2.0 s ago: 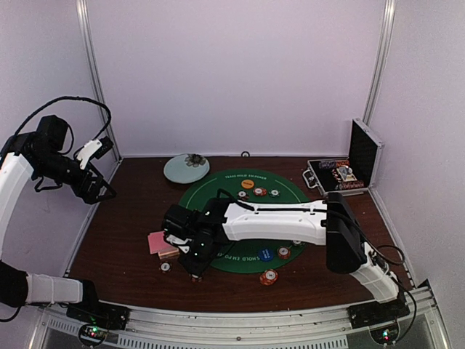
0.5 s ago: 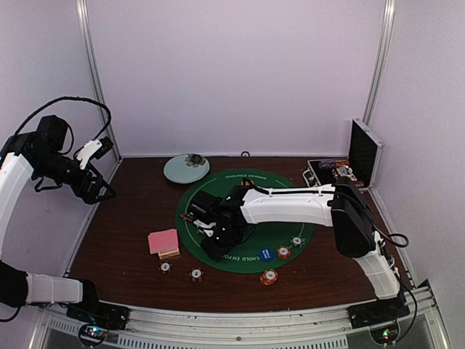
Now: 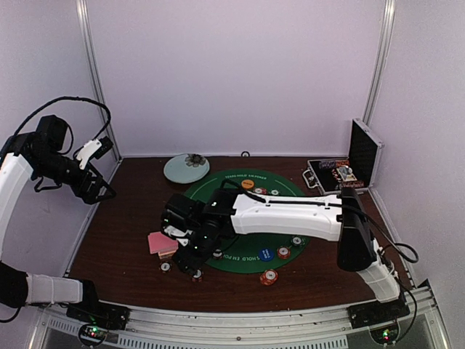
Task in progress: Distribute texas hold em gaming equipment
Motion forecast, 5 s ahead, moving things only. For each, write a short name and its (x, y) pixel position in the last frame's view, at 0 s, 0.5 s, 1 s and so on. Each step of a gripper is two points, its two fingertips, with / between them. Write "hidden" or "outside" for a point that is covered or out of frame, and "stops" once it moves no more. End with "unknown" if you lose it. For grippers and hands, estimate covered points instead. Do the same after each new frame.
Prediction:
black poker chip: (196, 275) hidden hidden hidden hidden hidden hidden hidden hidden hidden (275, 241)
robot's left gripper: (101, 178)/(115, 195) (101, 178)/(114, 194) (101, 178)/(114, 195) (101, 178)/(114, 195) (101, 178)/(114, 195) (101, 178)/(114, 195) (102, 183)/(115, 201) (104, 184)/(116, 201) (104, 184)/(117, 201) (104, 184)/(117, 202) (105, 189)/(116, 207)
robot's right gripper: (184, 269)/(200, 252) (191, 283)/(206, 265) (193, 281)/(204, 268) (194, 279)/(203, 268) (194, 278)/(202, 268) (194, 277)/(202, 267) (218, 254)/(227, 245) (255, 257)/(264, 249) (262, 241)/(272, 235) (268, 244)/(278, 238) (269, 245)/(283, 236)

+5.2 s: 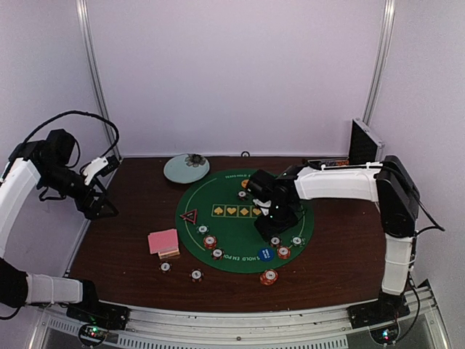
robot's left gripper: (107, 195)/(117, 213) (132, 226)/(136, 248) (142, 226)/(145, 249) (146, 227)/(150, 250) (147, 228)/(151, 251) (149, 231)/(150, 255) (152, 231)/(151, 254) (153, 232)/(152, 255) (155, 231)/(154, 254) (156, 231)/(155, 254) (156, 235)/(155, 258)
robot's right gripper: (264, 238)/(282, 229) (241, 220)/(269, 212) (228, 218)/(257, 213) (226, 219)/(255, 215) (224, 221)/(253, 216) (224, 221)/(253, 216) (223, 222)/(253, 217) (223, 223)/(252, 218) (224, 225)/(253, 221) (225, 228)/(253, 224) (227, 230)/(255, 226)

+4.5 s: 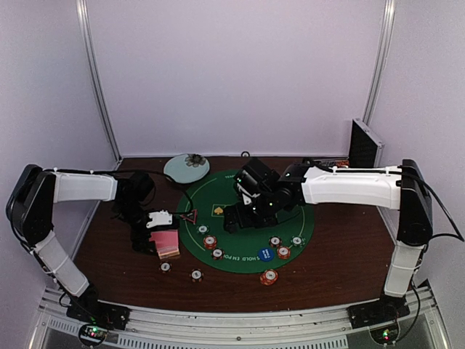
deck of red-backed cards: (163, 241) (164, 241) (165, 241) (166, 240) (166, 240) (166, 240) (166, 237) (167, 230) (170, 221) (173, 222) (174, 221)
red-backed playing card: (163, 240) (164, 240) (165, 239) (166, 238) (166, 238) (166, 238) (166, 236) (167, 228) (170, 220) (173, 220) (174, 220)
robot's left gripper: (156, 231)/(155, 254) (156, 235)/(155, 258) (157, 235)/(156, 256) (156, 239)/(156, 255) (156, 238)/(156, 255) (157, 238)/(156, 254) (156, 235)/(157, 252) (157, 229)/(157, 246) (162, 220)/(162, 237) stops
robot's right gripper: (225, 229)/(253, 224) (227, 230)/(255, 226) (228, 230)/(256, 226) (228, 230)/(255, 226) (225, 230)/(251, 228) (222, 229)/(247, 228) (218, 228)/(242, 229) (209, 224)/(232, 230) (192, 222)/(210, 233) (183, 215)/(198, 229) (181, 214)/(192, 228)

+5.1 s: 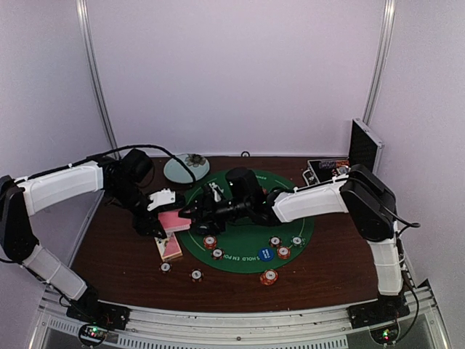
robot's left gripper: (165, 220)/(165, 237) (167, 218)/(167, 235) (169, 210)/(169, 236) (177, 216)/(173, 240) (178, 218)/(175, 236) (178, 221)/(174, 242) stops
robot's right gripper: (180, 214)/(191, 227) (178, 214)/(183, 221) (179, 216)/(181, 219) (177, 220)/(179, 223) (174, 221)/(176, 225) stops

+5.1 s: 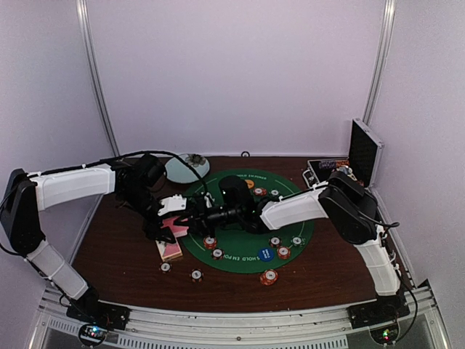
deck of red-backed cards: (173, 226) (173, 227) (173, 227) (173, 228) (172, 228) (170, 228) (168, 227) (167, 225) (167, 224) (166, 222) (166, 219)
red-backed playing card: (173, 225) (173, 226) (173, 226) (173, 227) (172, 226) (170, 227) (168, 225) (167, 224) (167, 222) (166, 220) (166, 217)
robot's left gripper: (177, 223)/(175, 242) (179, 222)/(177, 243) (178, 223)/(177, 241) (176, 224)/(175, 242) (175, 224)/(173, 242) (172, 225)/(171, 243) (170, 223)/(169, 241) (168, 221)/(167, 239) (167, 220)/(167, 238) (166, 218)/(166, 236) (167, 215)/(167, 233)
robot's right gripper: (175, 224)/(177, 227) (175, 224)/(177, 227) (176, 224)/(178, 228) (176, 224)/(182, 233) (175, 223)/(181, 231) (174, 221)/(182, 232) (170, 220)/(178, 230) (170, 220)/(177, 229) (171, 220)/(177, 228) (171, 220)/(179, 231) (163, 221)/(166, 227)

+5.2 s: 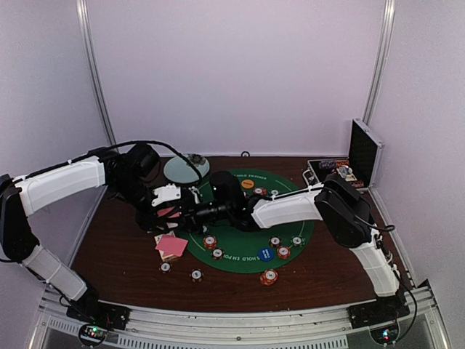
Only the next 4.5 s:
red-backed playing card: (166, 216) (165, 217) (165, 218) (165, 219) (165, 220) (166, 220) (167, 220) (168, 220) (173, 220) (175, 220)
robot's right gripper: (162, 221)/(164, 224) (162, 222)/(164, 225) (163, 223)/(165, 227) (163, 224)/(165, 227) (163, 223)/(169, 233) (166, 222)/(172, 230) (171, 220)/(178, 228) (171, 223)/(177, 229) (179, 221)/(182, 224) (184, 221)/(186, 224)

